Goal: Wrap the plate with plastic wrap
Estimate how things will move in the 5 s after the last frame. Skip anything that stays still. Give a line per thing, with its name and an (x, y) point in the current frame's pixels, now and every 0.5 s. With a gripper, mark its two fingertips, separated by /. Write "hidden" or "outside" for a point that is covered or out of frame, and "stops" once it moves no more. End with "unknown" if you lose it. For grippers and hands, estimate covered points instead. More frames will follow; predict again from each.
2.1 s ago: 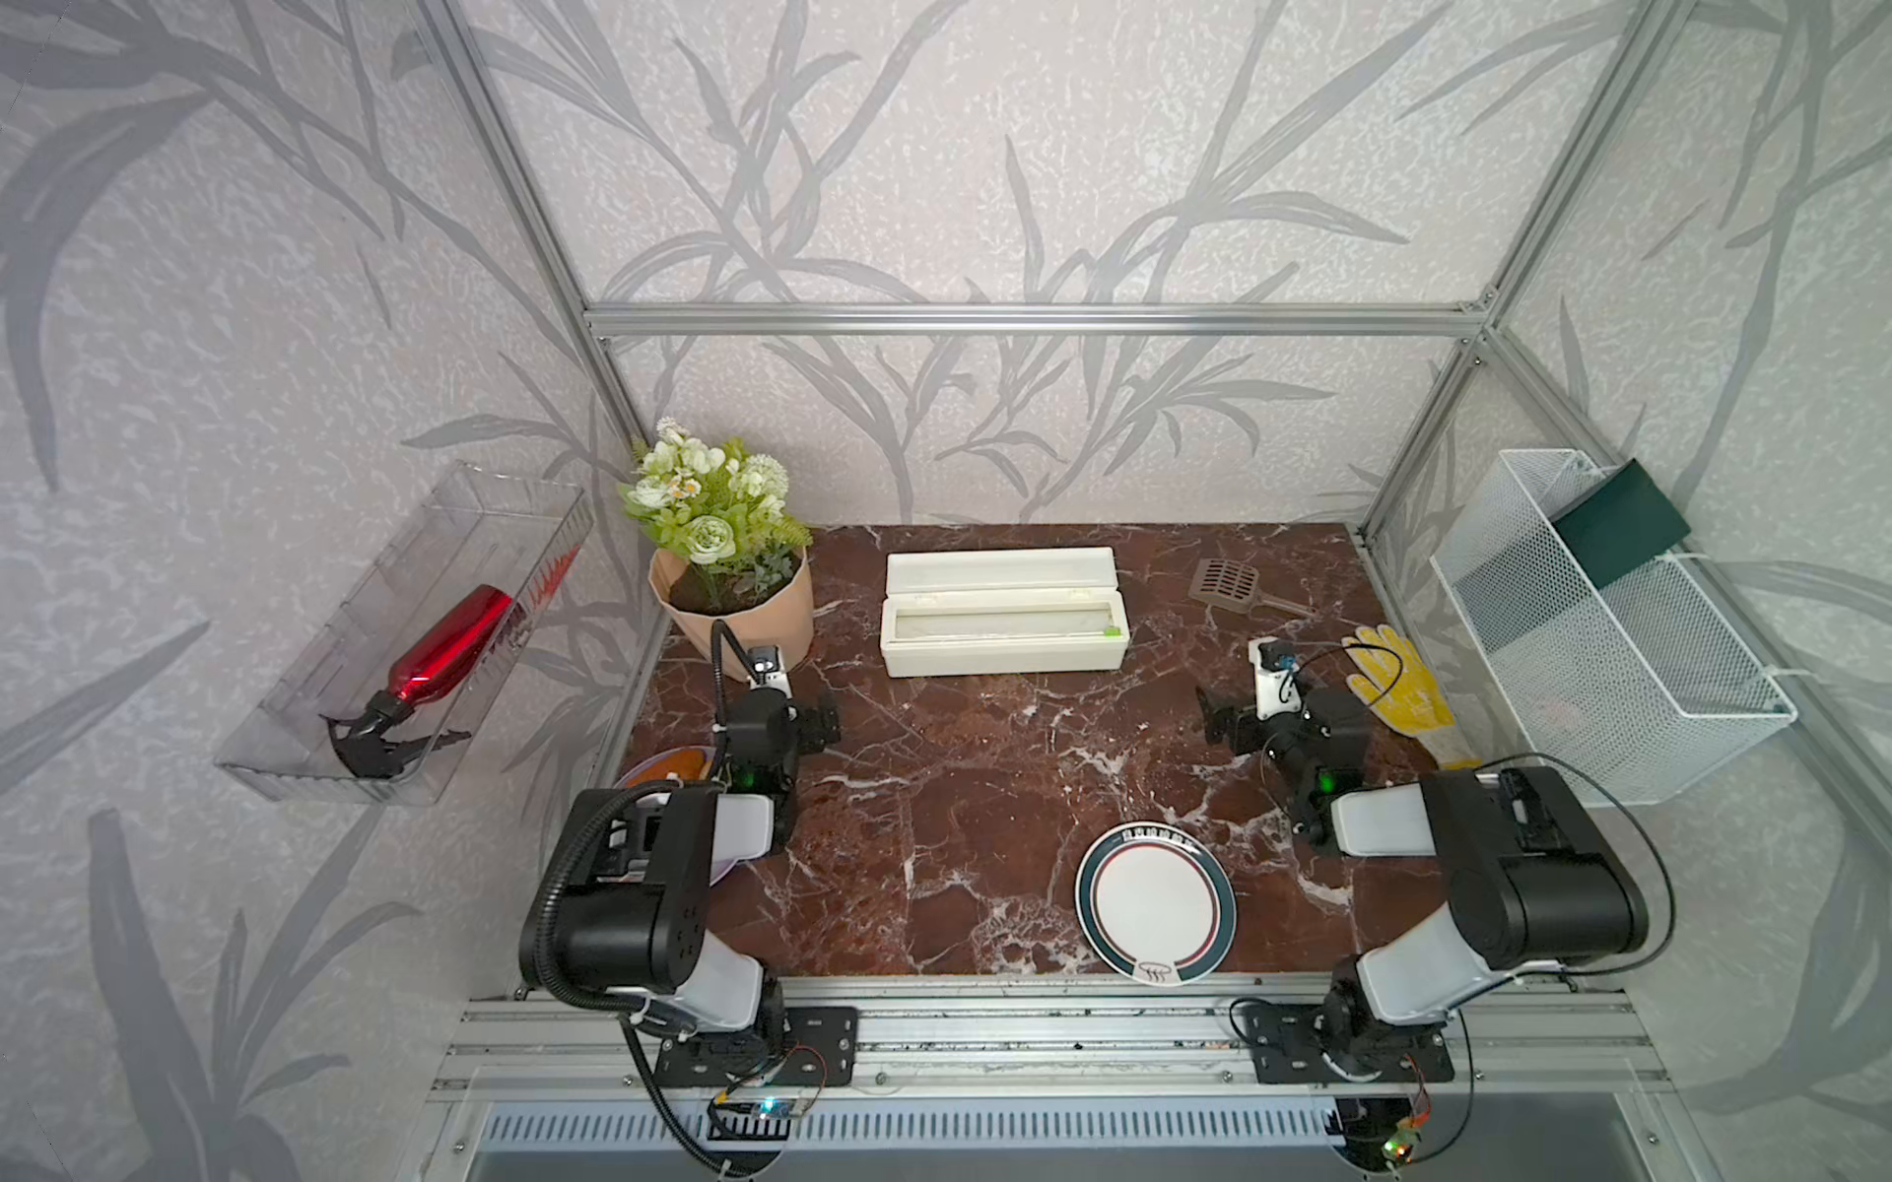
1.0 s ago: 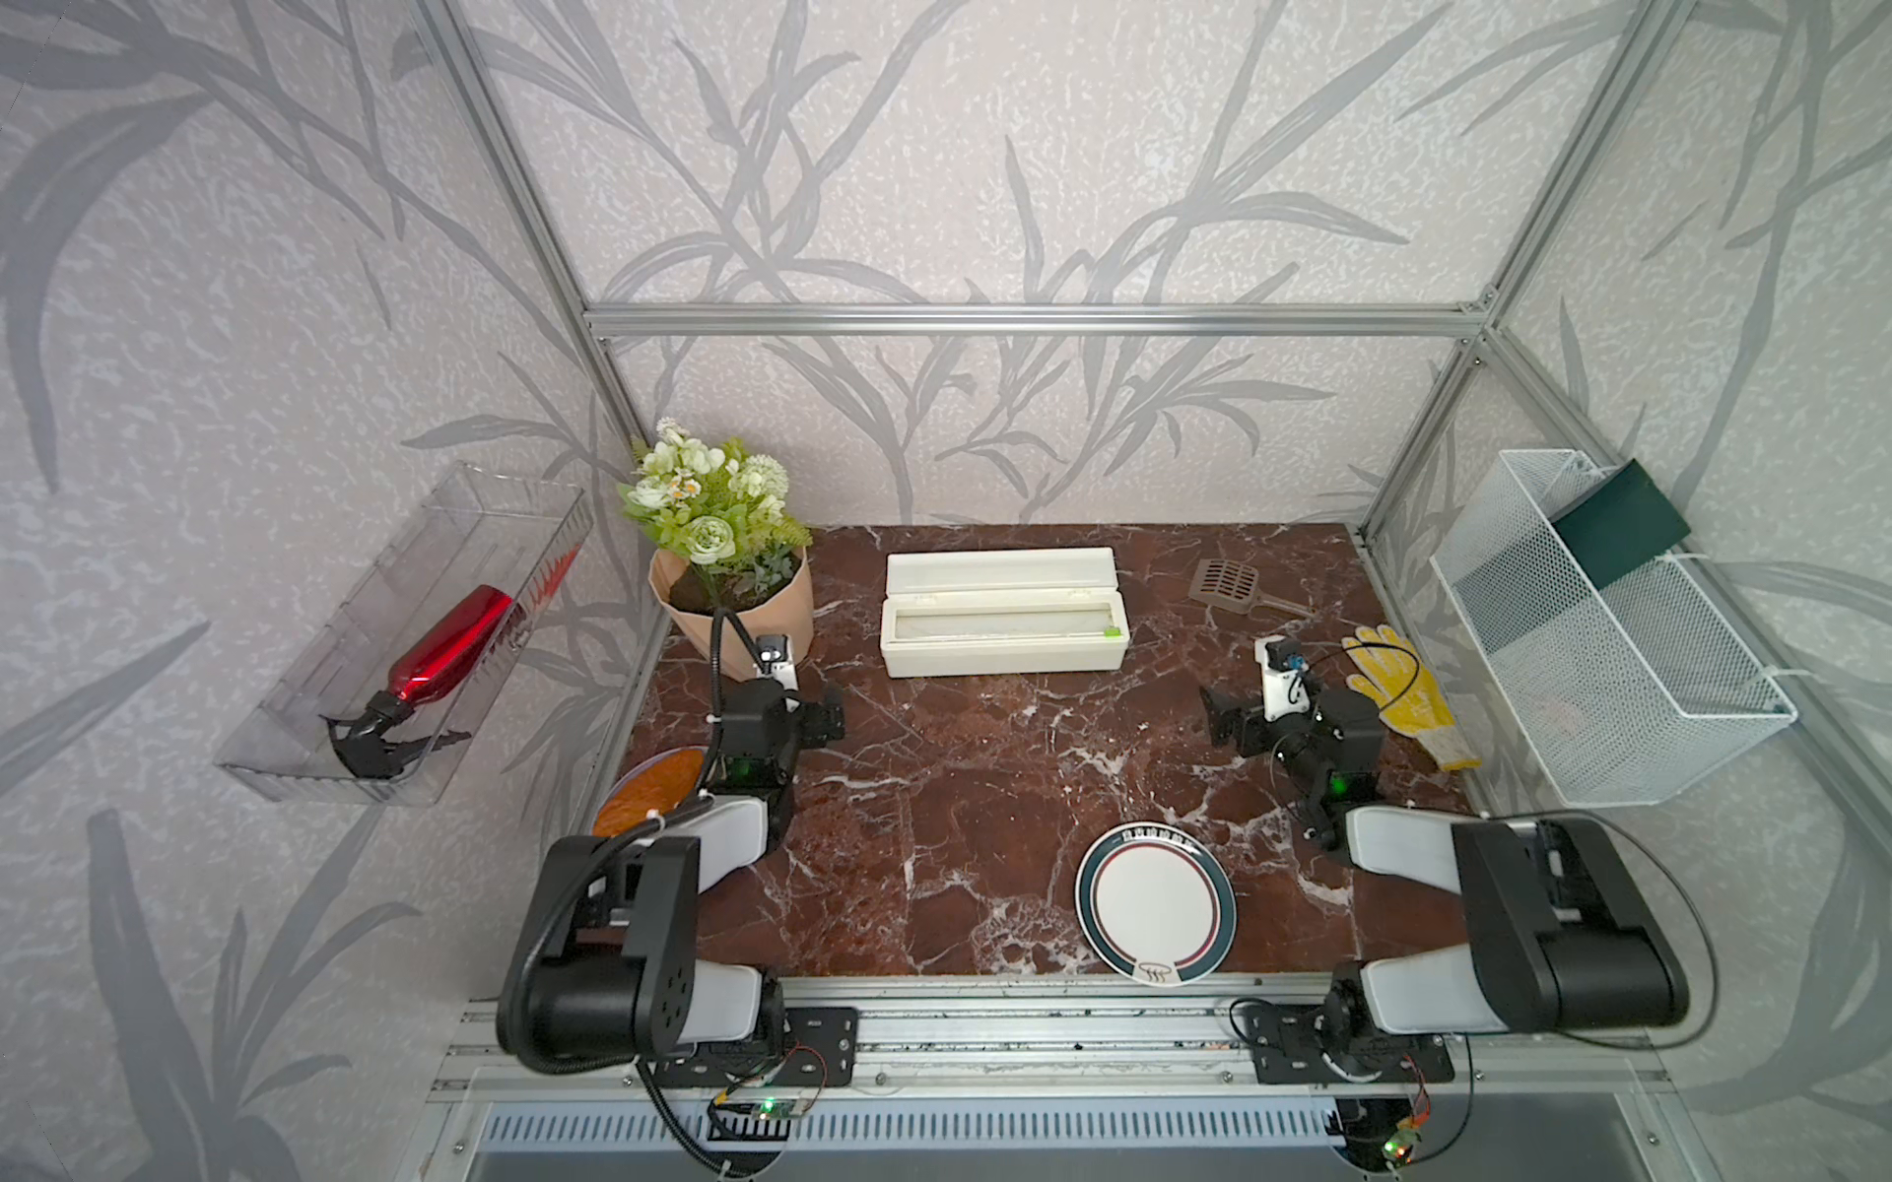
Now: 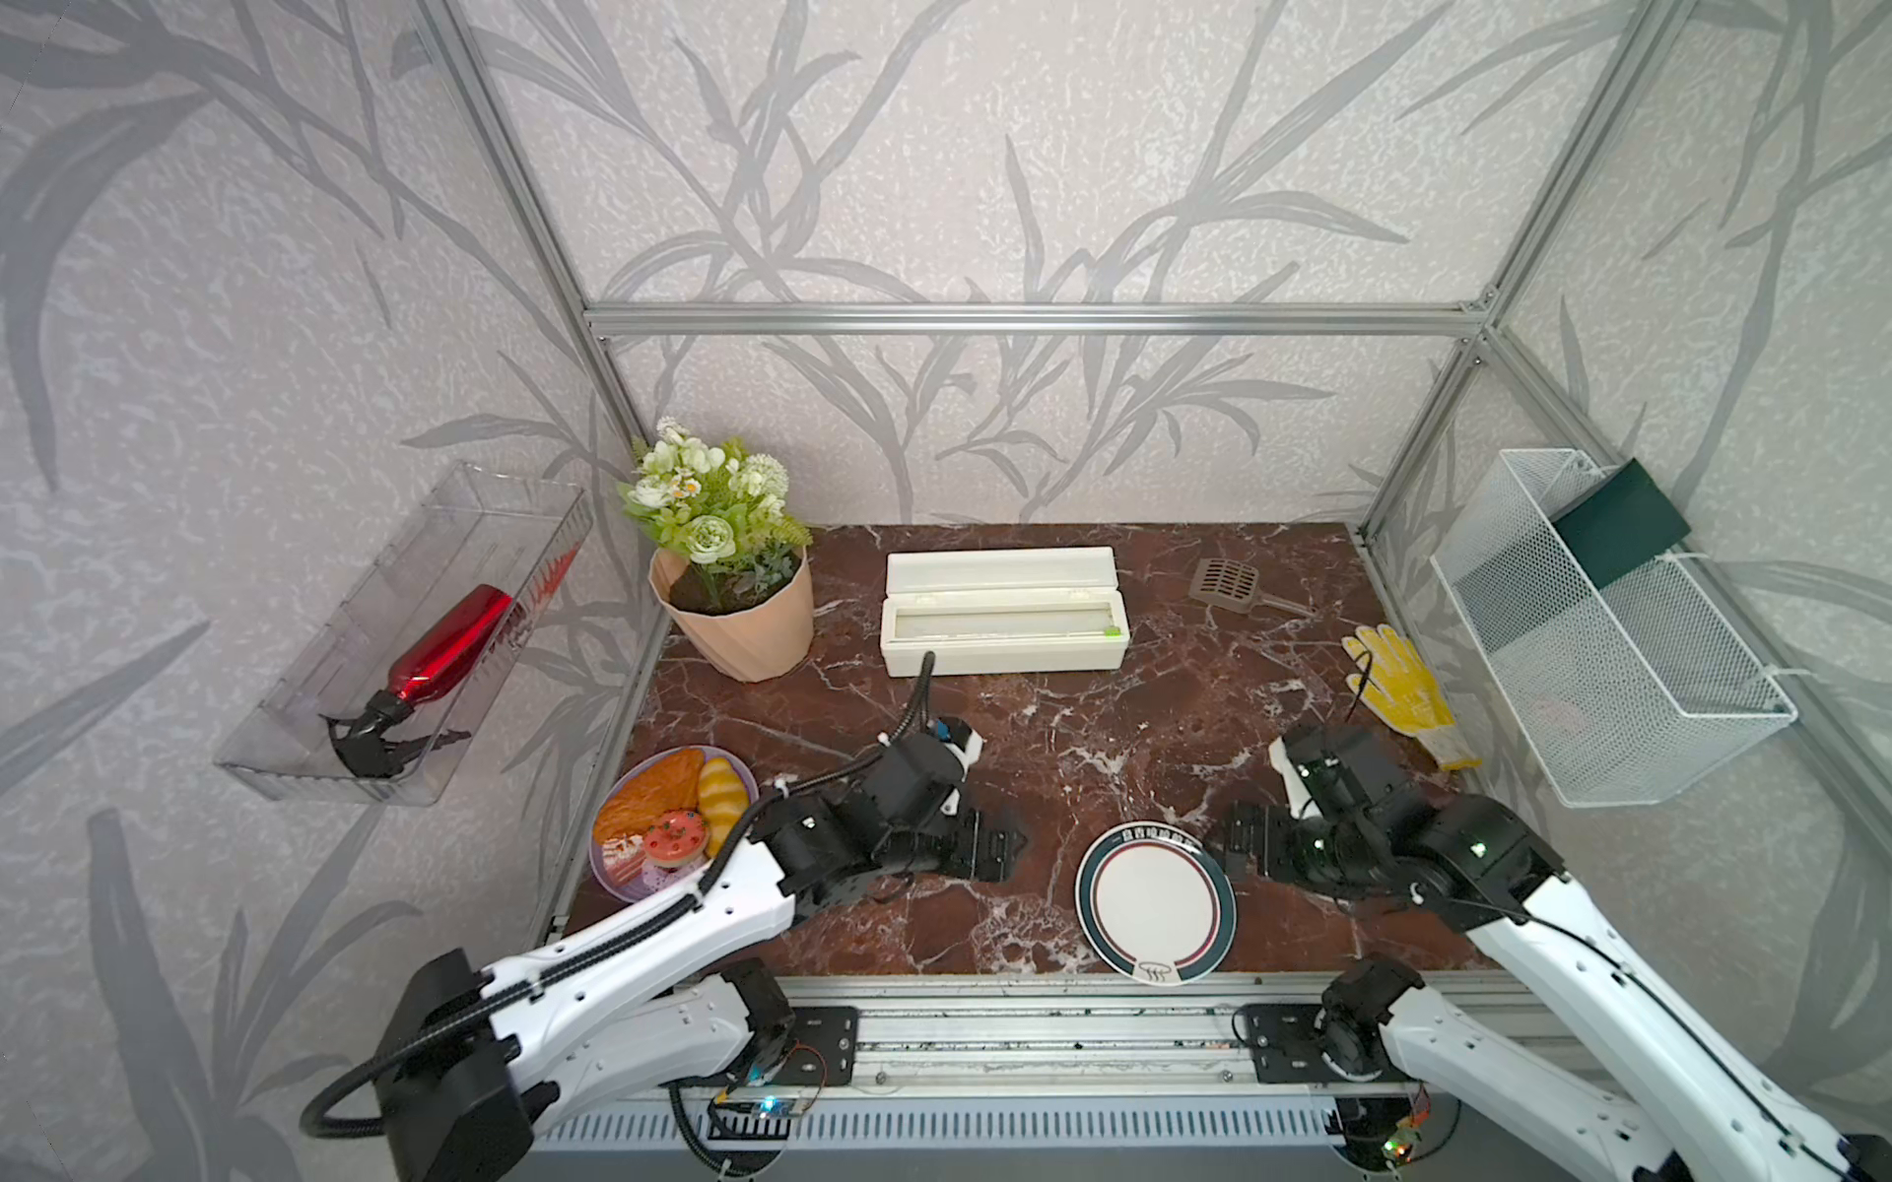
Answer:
white plate with green rim: (1153, 901) (1153, 901) (1149, 900) (1138, 896) (1102, 880) (1068, 836) (1037, 782) (1023, 748) stops
robot's left gripper: (958, 829)/(1027, 838) (1025, 877)/(1083, 880) (1041, 885)/(1093, 884) (1051, 901)/(1093, 896) (1029, 881)/(1065, 873) (985, 847)/(1018, 835) (965, 792)/(995, 781) (965, 752)/(994, 741) (946, 749)/(986, 735) (908, 681)/(958, 670) (884, 612)/(932, 595)
robot's right gripper: (1208, 843)/(1287, 861) (1193, 889)/(1275, 915) (1175, 896)/(1250, 926) (1158, 894)/(1211, 919) (1138, 884)/(1178, 904) (1084, 818)/(1119, 837) (1053, 755)/(1087, 771) (1050, 724)/(1081, 740) (1045, 720)/(1085, 737) (1093, 682)/(1150, 692) (1094, 588)/(1137, 598)

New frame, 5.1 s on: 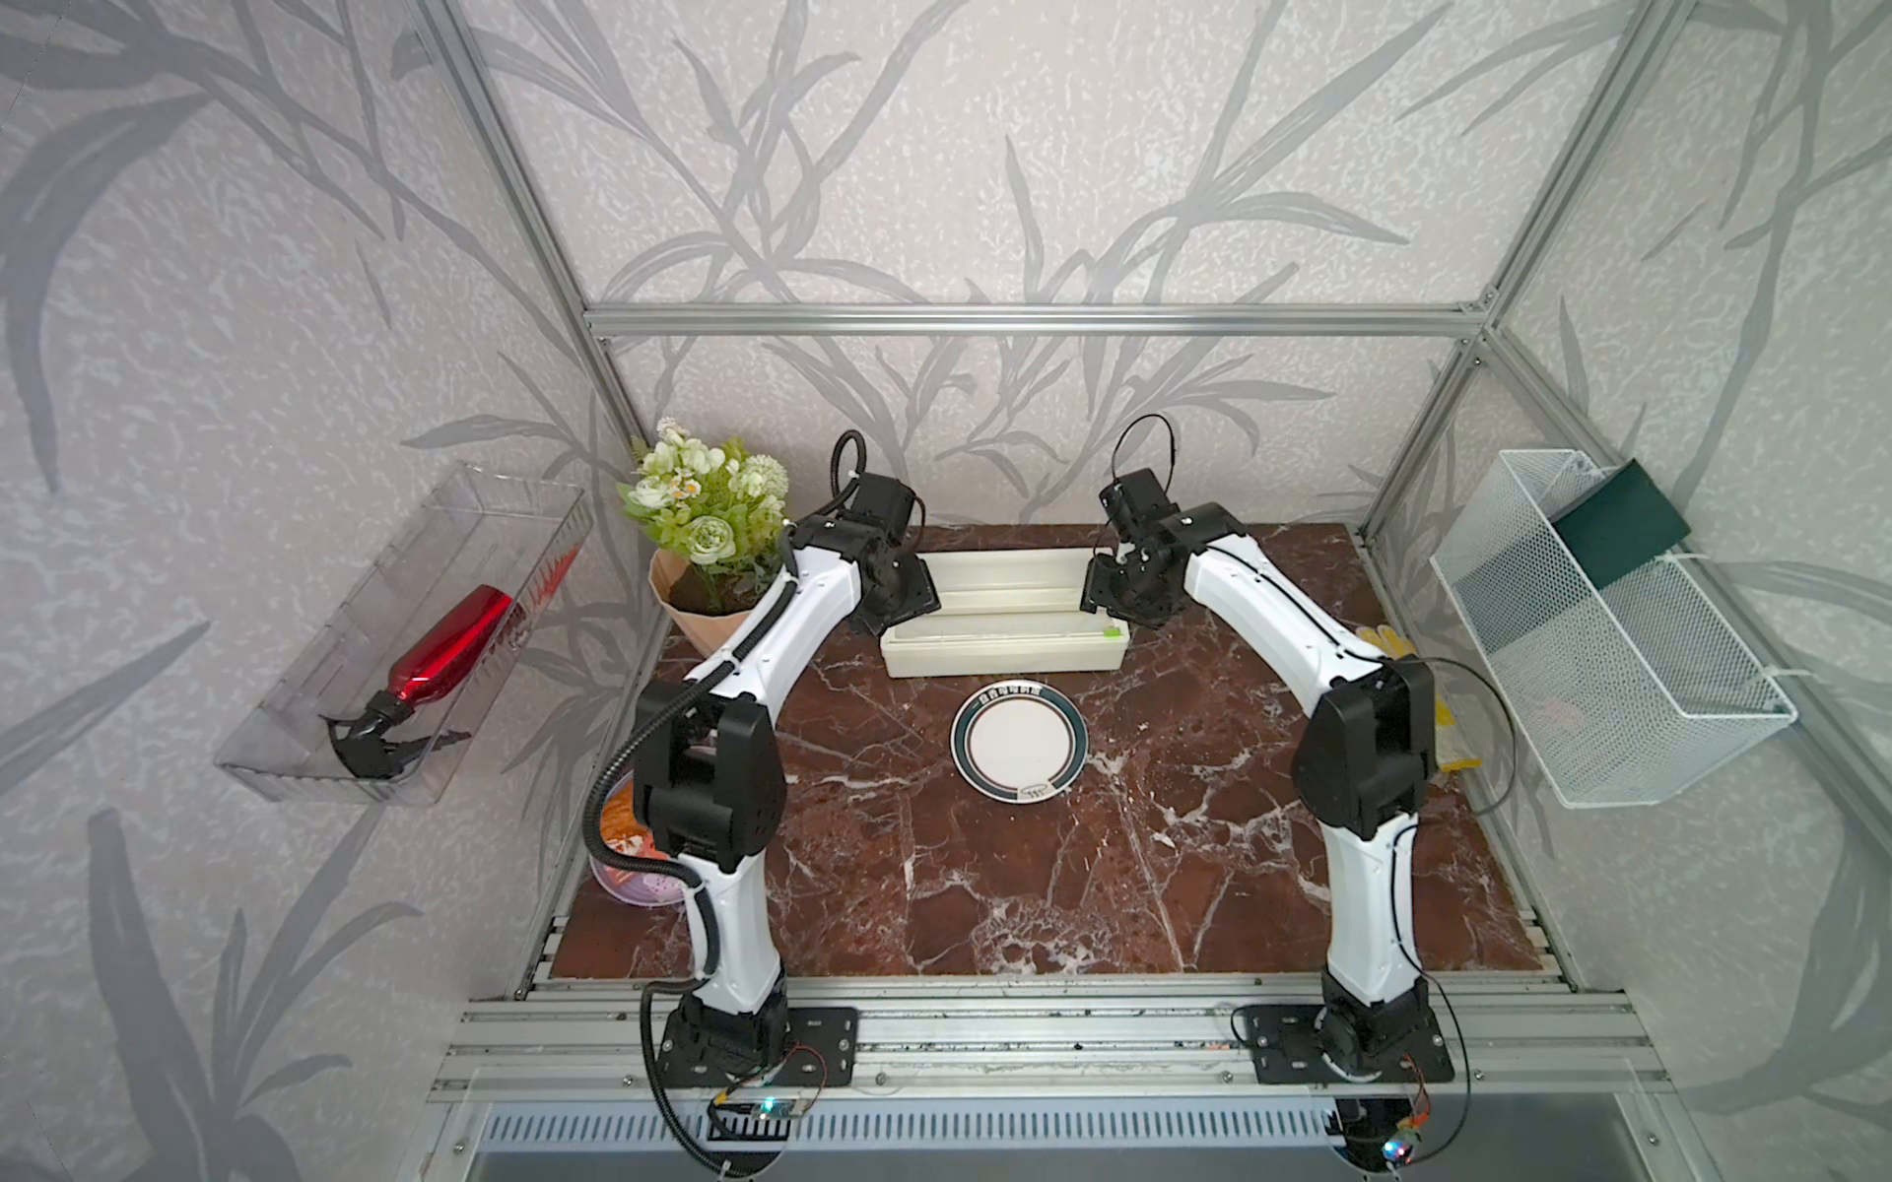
robot's left gripper: (883, 620)/(928, 602) (881, 628)/(925, 608) (885, 626)/(928, 606) (888, 623)/(930, 603) (899, 626)/(933, 609) (904, 630)/(933, 614) (907, 628)/(929, 616) (914, 623)/(920, 619) (918, 614)/(920, 613) (929, 601)/(931, 600) (929, 584)/(931, 583)
robot's right gripper: (1086, 601)/(1126, 613) (1067, 603)/(1101, 619) (1064, 610)/(1094, 624) (1072, 617)/(1075, 619) (1073, 617)/(1075, 617) (1073, 617)/(1075, 618) (1073, 616)/(1074, 617) (1073, 616)/(1075, 617) (1078, 614)/(1079, 614) (1088, 599)/(1089, 600) (1087, 588)/(1088, 588)

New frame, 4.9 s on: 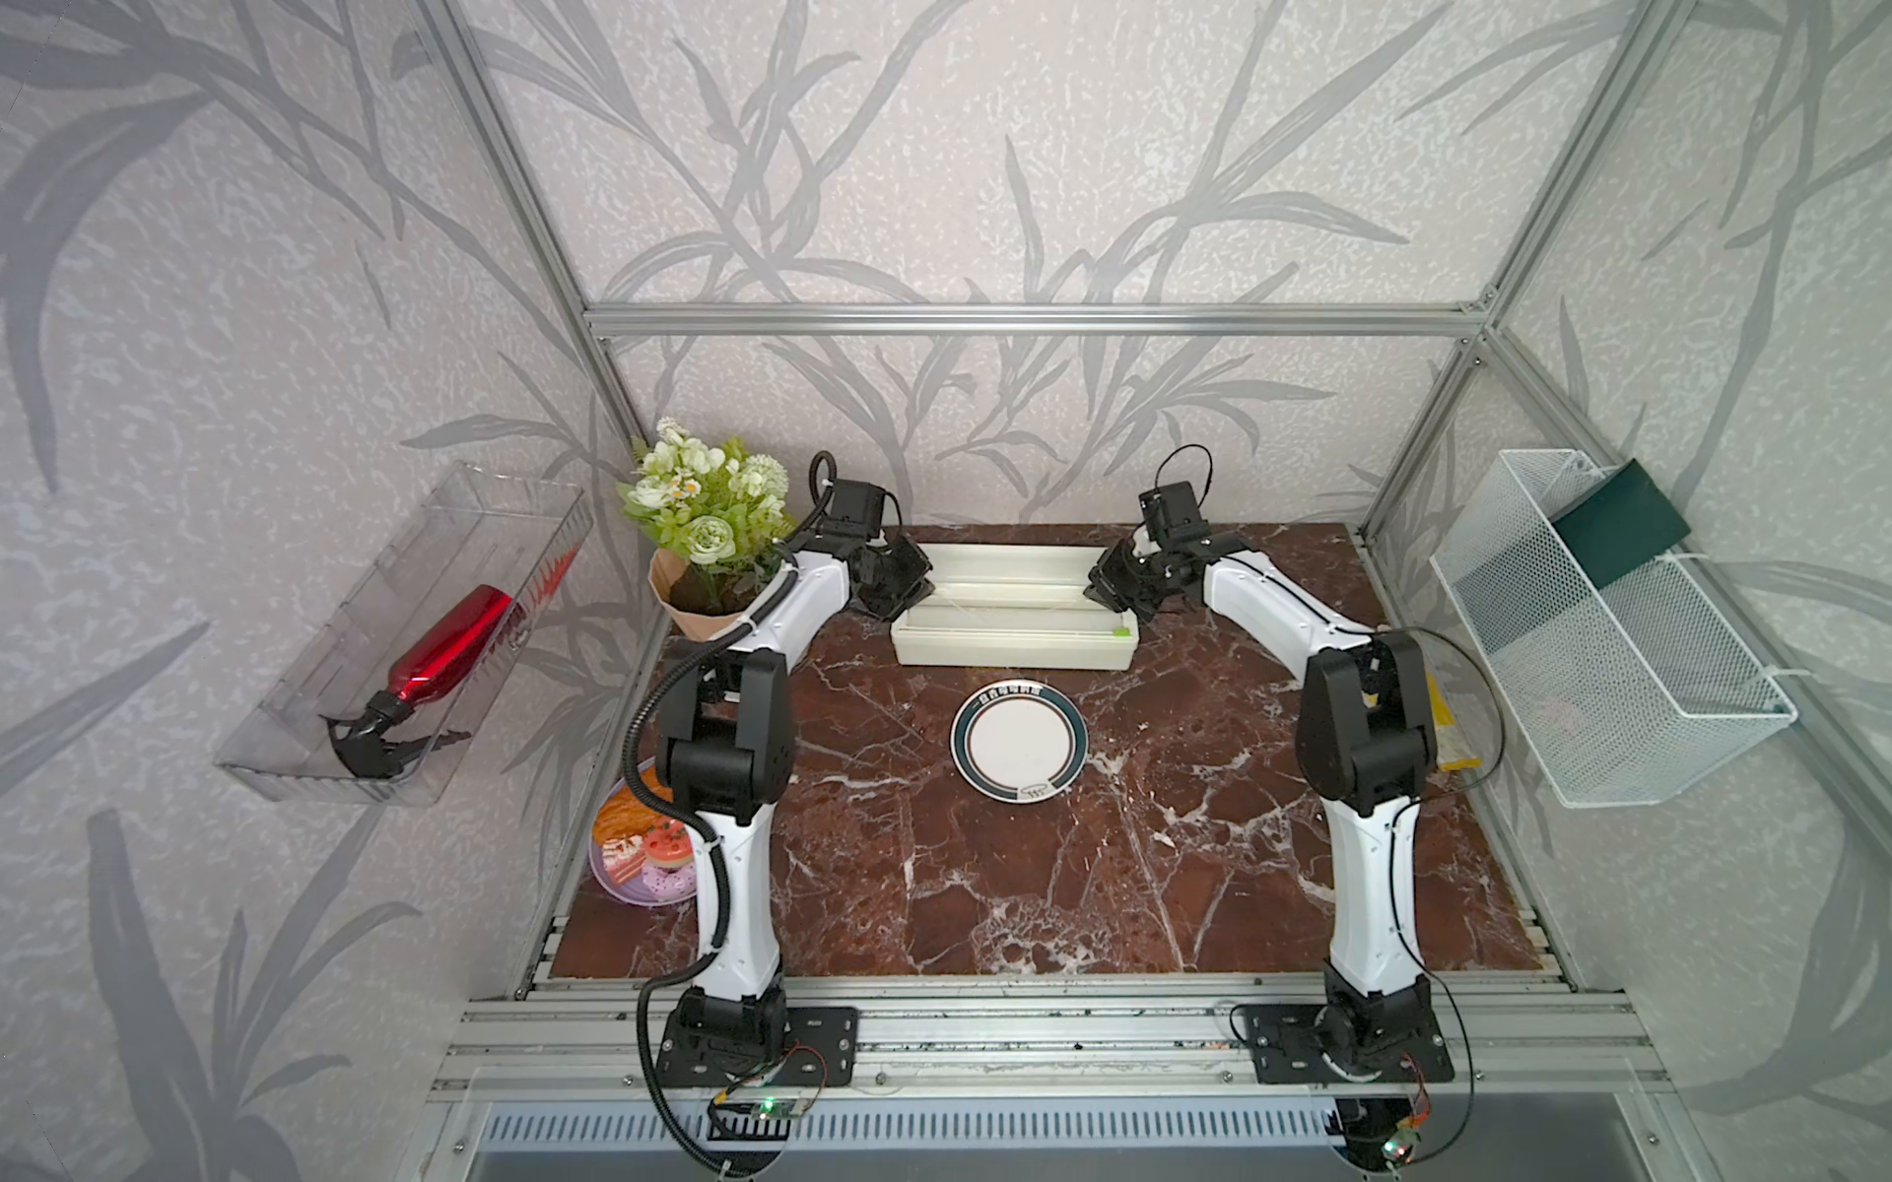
clear plastic wrap sheet: (1011, 606) (1011, 599) (1011, 584) (1011, 570) (1008, 558) (1009, 549) (1011, 544) (1016, 536) (1019, 561) (1017, 613) (1022, 683)
robot's left gripper: (930, 585)/(931, 584) (925, 569)/(926, 567) (917, 544)/(919, 543) (913, 511)/(914, 509) (901, 485)/(902, 483) (895, 471)/(896, 469) (889, 461)/(891, 459) (881, 442)/(883, 440) (886, 480)/(888, 478) (889, 588)/(891, 586) (895, 728)/(897, 727)
robot's right gripper: (1086, 589)/(1087, 590) (1092, 575)/(1093, 576) (1099, 546)/(1100, 547) (1104, 511)/(1105, 512) (1115, 483)/(1116, 484) (1131, 472)/(1132, 473) (1136, 463)/(1137, 464) (1150, 431)/(1151, 432) (1165, 482)/(1166, 484) (1175, 594)/(1176, 595) (1188, 739)/(1189, 740)

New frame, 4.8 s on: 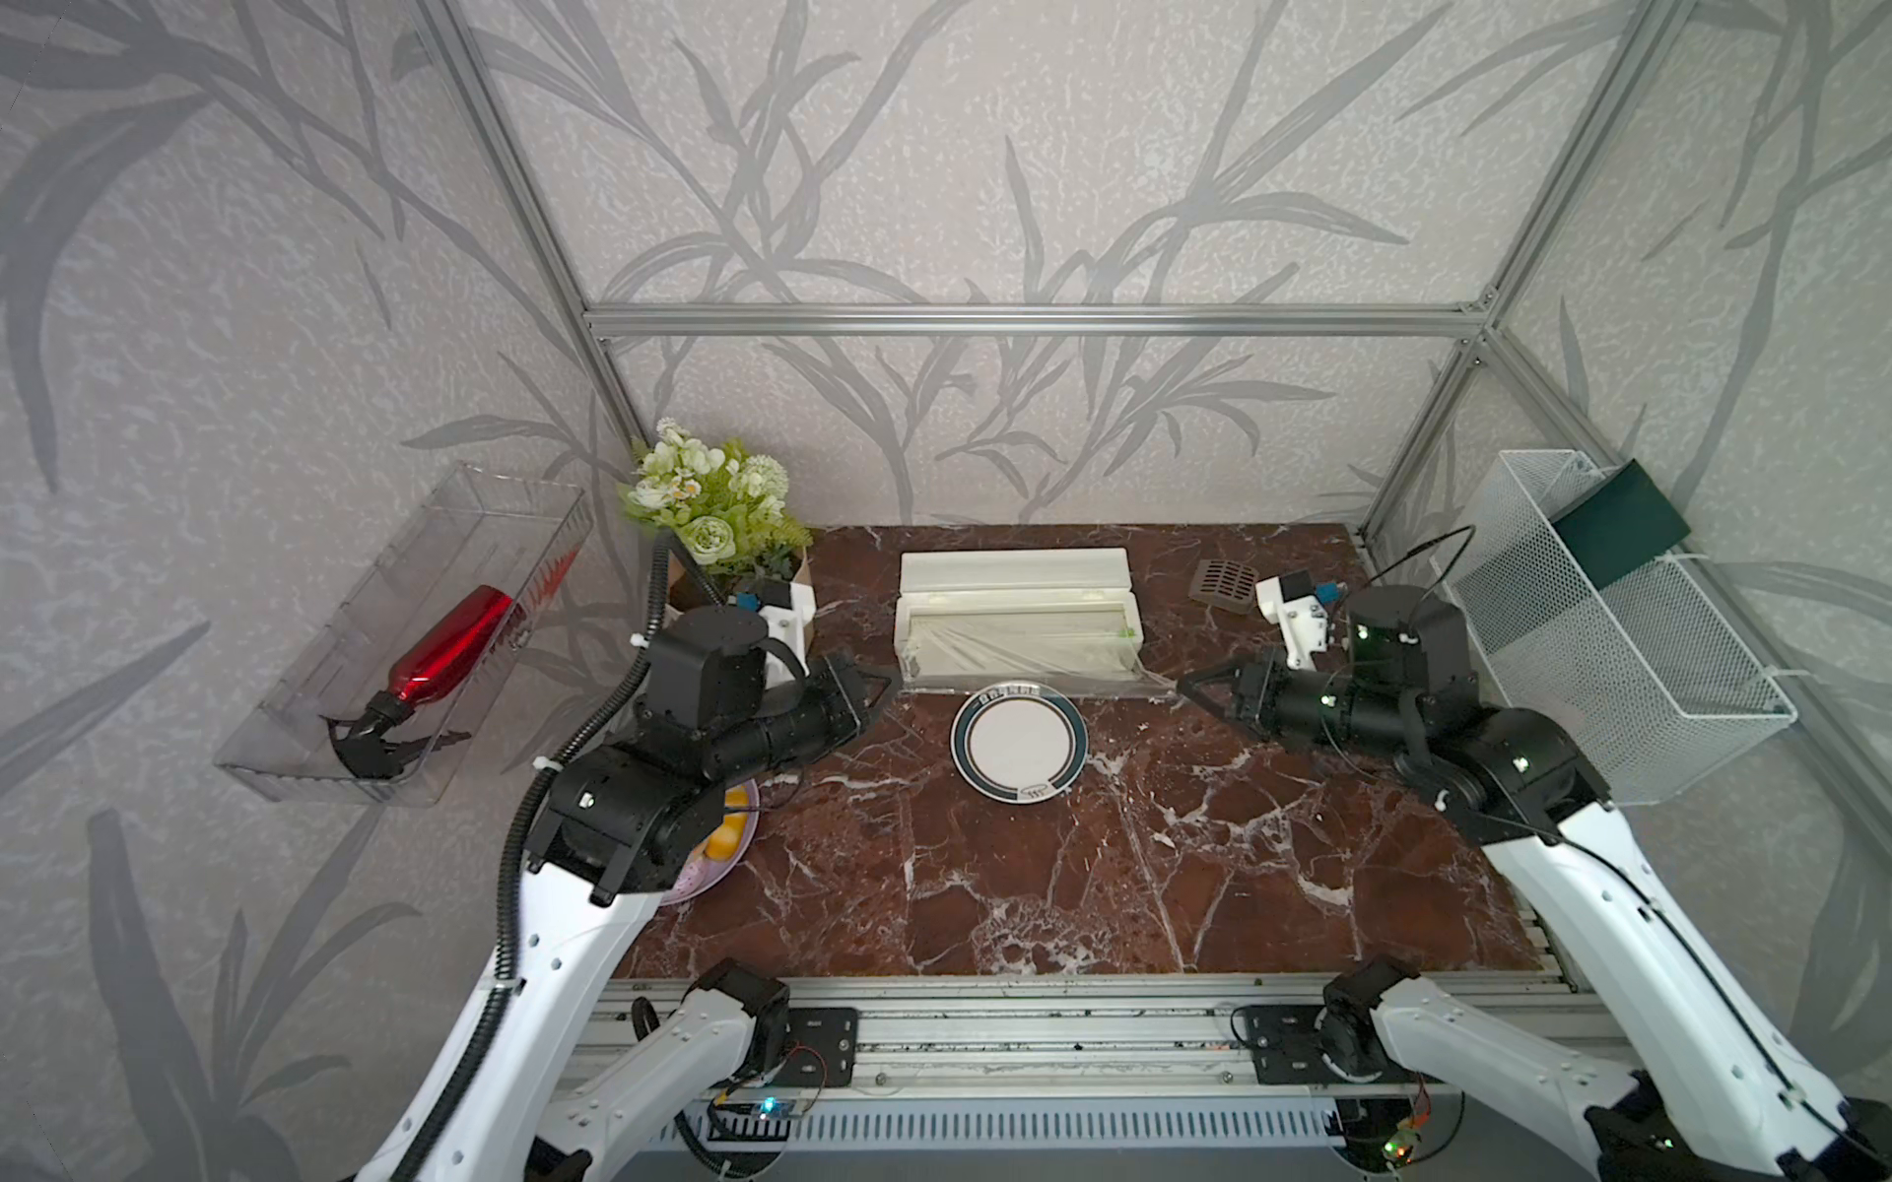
clear plastic wrap sheet: (1020, 659) (1025, 718) (1029, 762) (1026, 761) (1023, 748) (1020, 729) (1017, 722) stops
robot's left gripper: (896, 676)/(898, 675) (903, 806)/(905, 805) (890, 873)/(892, 872) (887, 875)/(889, 874) (888, 859)/(890, 858) (886, 819)/(888, 818) (898, 785)/(900, 784) (916, 755)/(919, 754) (932, 735)/(934, 733) (903, 730)/(915, 720) (921, 769)/(934, 758)
robot's right gripper: (1181, 680)/(1182, 681) (1196, 811)/(1197, 812) (1184, 870)/(1186, 870) (1167, 865)/(1168, 866) (1145, 834)/(1147, 834) (1132, 792)/(1134, 792) (1124, 763)/(1125, 763) (1104, 735)/(1106, 735) (1086, 727)/(1092, 728) (1108, 702)/(1133, 709) (1097, 747)/(1121, 758)

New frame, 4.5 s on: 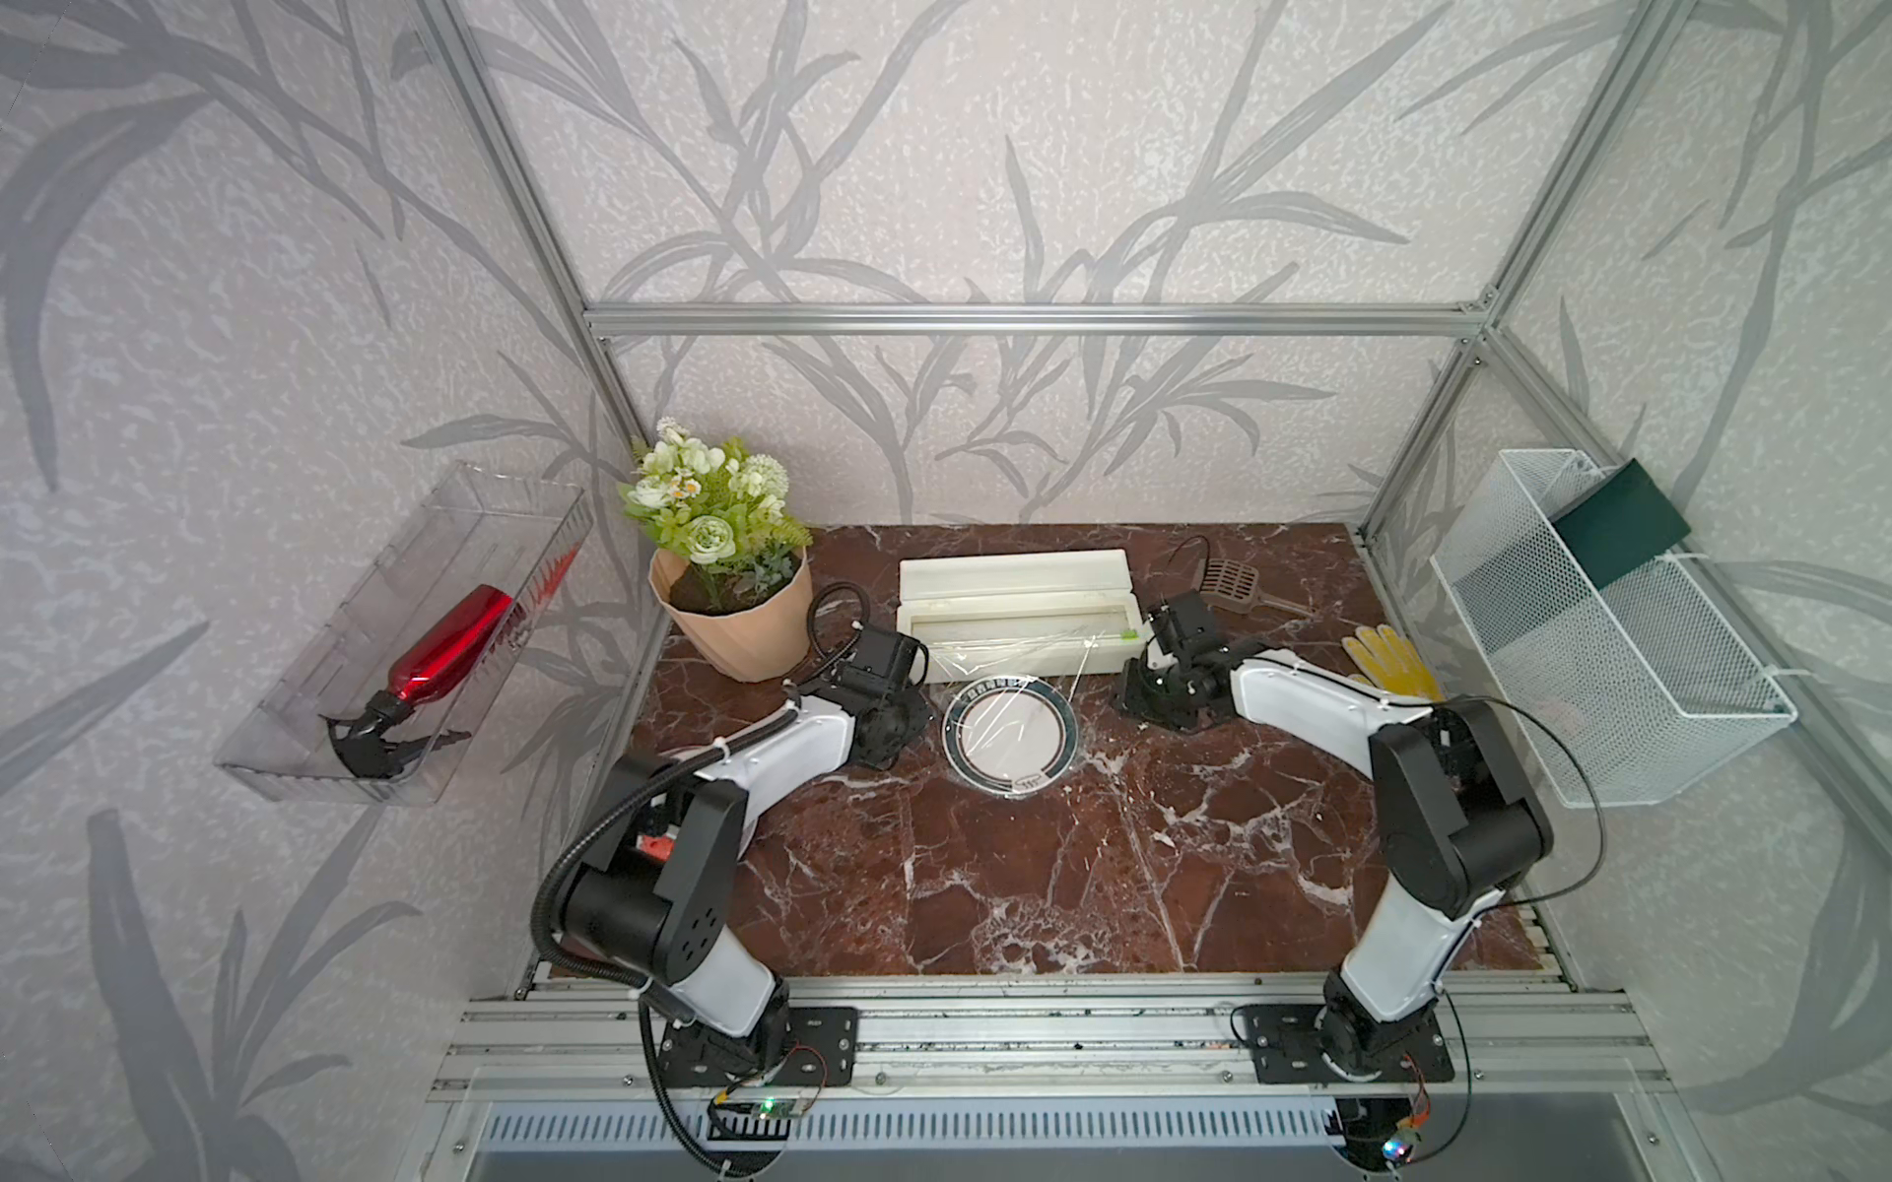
white plate with green rim: (1011, 736) (1011, 736) (1011, 736) (1012, 735) (1014, 733) (1016, 737) (1026, 743) (1024, 735) (1021, 727) (1021, 717) (1021, 688)
robot's left gripper: (902, 727)/(914, 717) (926, 775)/(939, 764) (953, 785)/(965, 775) (950, 775)/(961, 765) (962, 760)/(972, 750) (954, 768)/(964, 759) (945, 757)/(958, 745) (950, 776)/(971, 756) (965, 763)/(982, 746) (982, 732)/(986, 728) (984, 700)/(987, 697)
robot's right gripper: (1109, 701)/(1134, 708) (1094, 749)/(1117, 759) (1073, 756)/(1096, 768) (1062, 745)/(1081, 756) (1058, 745)/(1065, 750) (1069, 754)/(1071, 755) (1080, 753)/(1082, 754) (1080, 746)/(1082, 748) (1075, 744)/(1077, 746) (1073, 735)/(1075, 737) (1077, 705)/(1078, 707)

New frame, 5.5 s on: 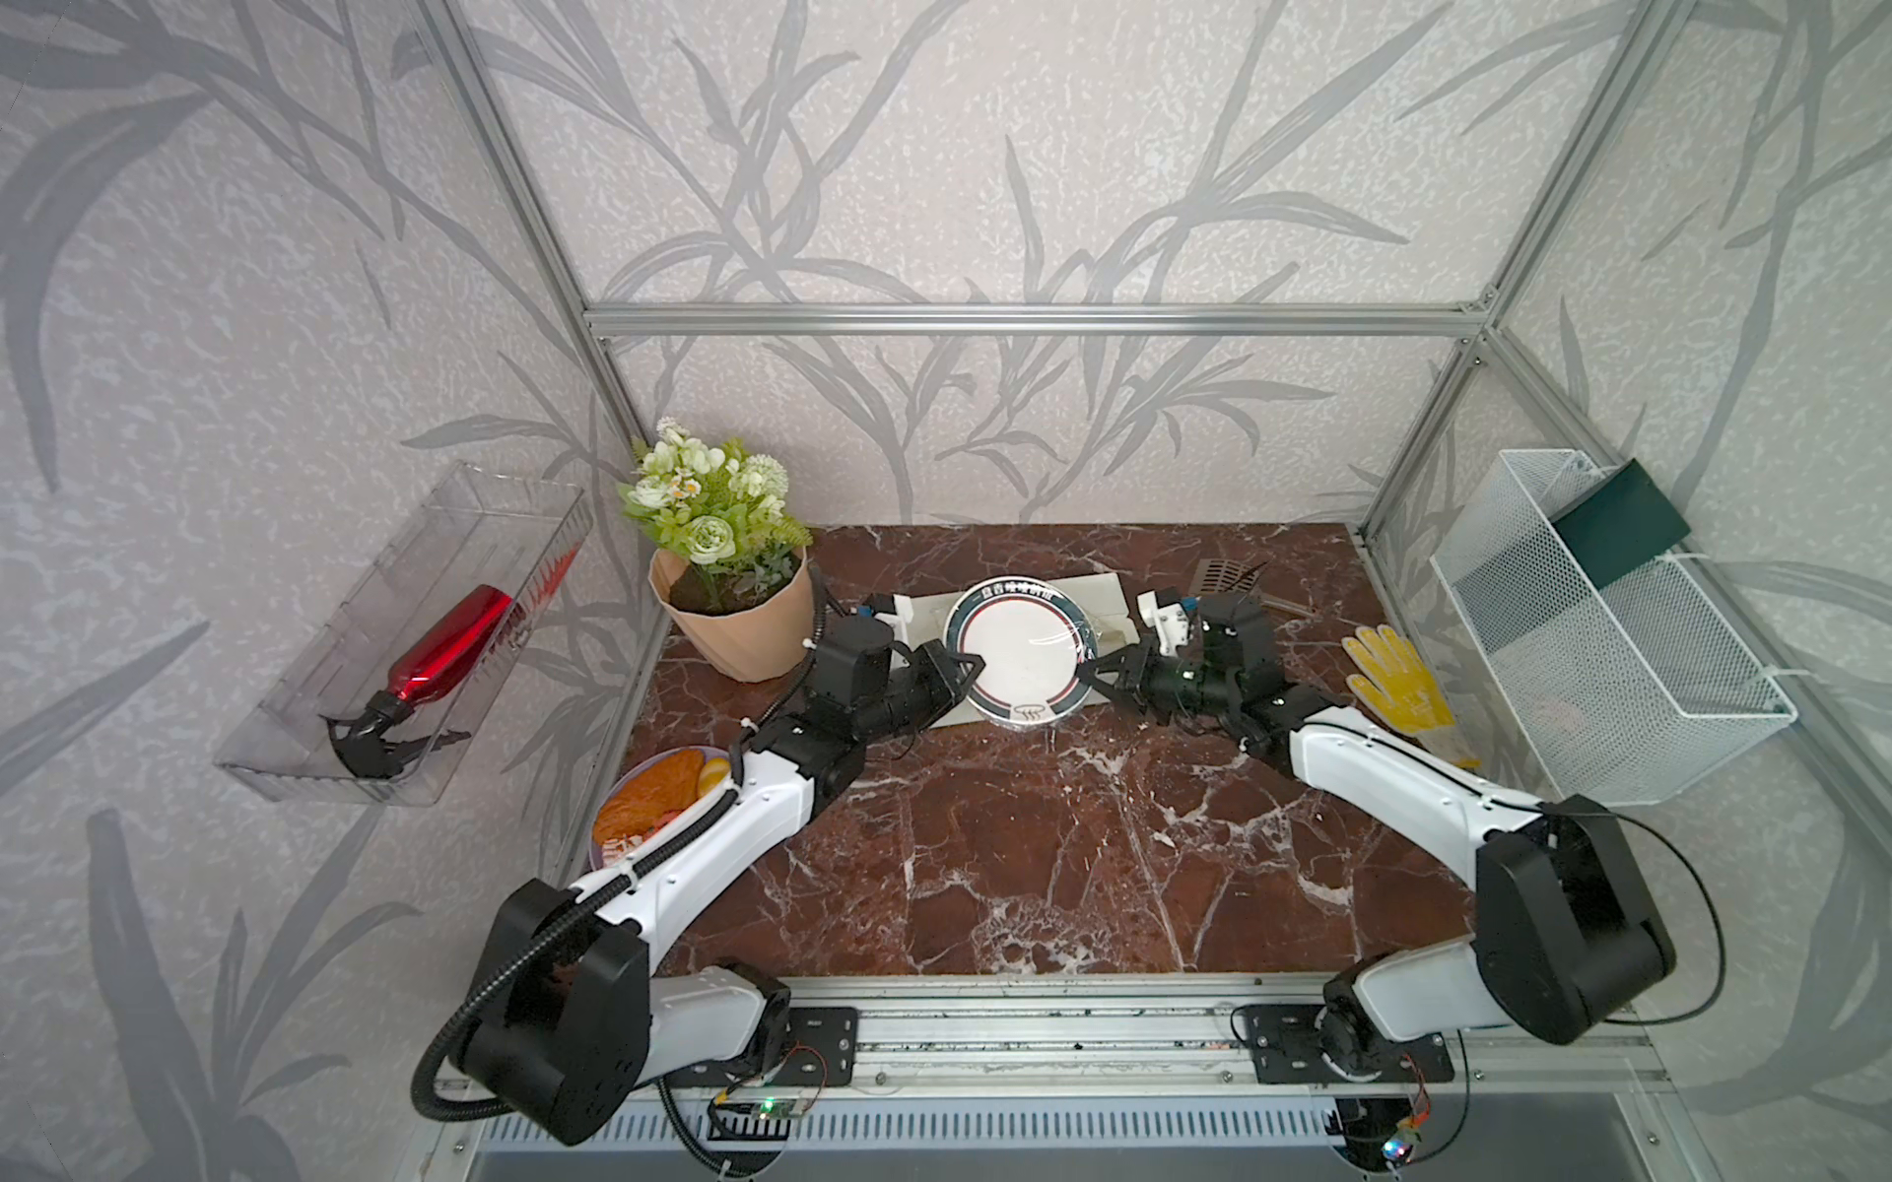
white plate with green rim: (1017, 650) (1017, 606) (1020, 611) (1009, 600) (1005, 593) (1023, 594) (1028, 587) (1031, 585) (1032, 583) (1048, 626) (1063, 718)
clear plastic wrap sheet: (1017, 650) (1017, 612) (1020, 614) (1010, 605) (1006, 597) (1018, 597) (1022, 592) (1025, 591) (1026, 589) (1039, 623) (1057, 709)
robot's left gripper: (980, 666)/(983, 663) (977, 624)/(980, 621) (973, 626)/(977, 625) (957, 609)/(961, 609) (963, 600)/(967, 601) (979, 596)/(984, 598) (981, 585)/(984, 588) (982, 581)/(986, 584) (961, 571)/(978, 580) (875, 554)/(920, 567) (885, 594)/(927, 597)
robot's right gripper: (1075, 671)/(1077, 673) (1074, 632)/(1076, 634) (1082, 640)/(1084, 641) (1083, 646)/(1107, 652) (1097, 631)/(1129, 620) (1121, 565)/(1144, 547) (1098, 564)/(1110, 544) (1075, 568)/(1078, 558) (1078, 565)/(1079, 563) (1104, 611)/(1105, 608) (1118, 709)/(1120, 707)

